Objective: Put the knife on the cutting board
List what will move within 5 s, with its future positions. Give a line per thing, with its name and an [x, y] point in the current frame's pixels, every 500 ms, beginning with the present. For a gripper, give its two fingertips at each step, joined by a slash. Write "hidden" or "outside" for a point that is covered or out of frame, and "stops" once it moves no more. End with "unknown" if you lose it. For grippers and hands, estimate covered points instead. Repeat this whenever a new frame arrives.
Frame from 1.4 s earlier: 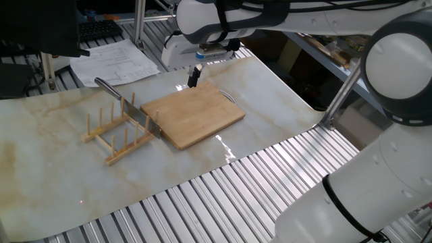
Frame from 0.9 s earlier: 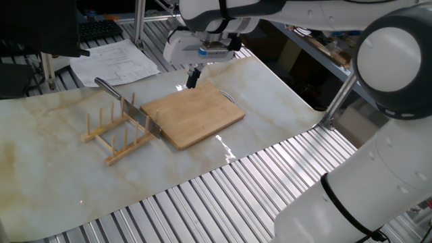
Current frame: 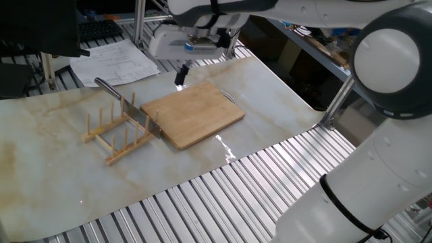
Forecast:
robot gripper: [177, 85]/[181, 84] [172, 84]/[179, 83] [167, 83]/[178, 81] [161, 82]/[177, 79] [156, 81]/[175, 78] [151, 79]/[174, 76] [146, 78]/[172, 74] [144, 79]/[173, 74] [137, 85]/[166, 79] [127, 94]/[156, 88] [119, 102]/[147, 94]

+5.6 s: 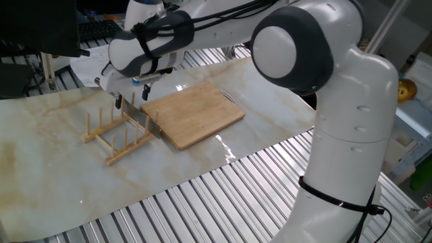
robot gripper: [117, 108]/[144, 100] [117, 109]/[144, 101] [117, 109]/[144, 101] [118, 109]/[146, 102] [118, 113]/[145, 105] [120, 118]/[146, 109] [121, 120]/[147, 110] [123, 120]/[146, 111] [129, 118]/[140, 112] [132, 116]/[138, 113] [133, 114]/[137, 112]

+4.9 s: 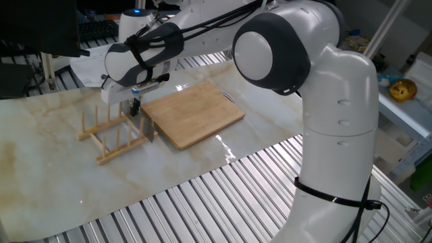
steel cleaver knife: [130, 110] [133, 105] [134, 101] [139, 92] [146, 81] [150, 73] [156, 71] [159, 77] [161, 84] [163, 92] [164, 96]
robot gripper: [132, 115]/[137, 113] [134, 110]/[138, 107] [135, 105]/[139, 103] [139, 98]/[143, 96] [146, 87]/[150, 85] [150, 78]/[154, 77] [155, 77]/[159, 75] [160, 83]/[163, 82] [162, 89]/[165, 88] [164, 97]/[167, 96] [165, 101]/[169, 100]

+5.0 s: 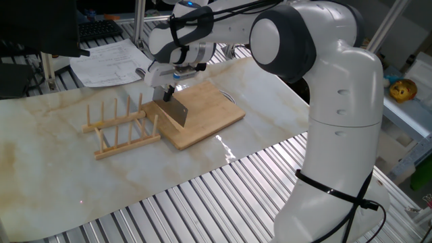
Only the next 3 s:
robot gripper: [165, 101]/[169, 100] [165, 101]/[168, 100] [159, 102]/[173, 97] [156, 104]/[177, 98] [155, 104]/[177, 99] [153, 106]/[175, 99] [150, 103]/[174, 95]

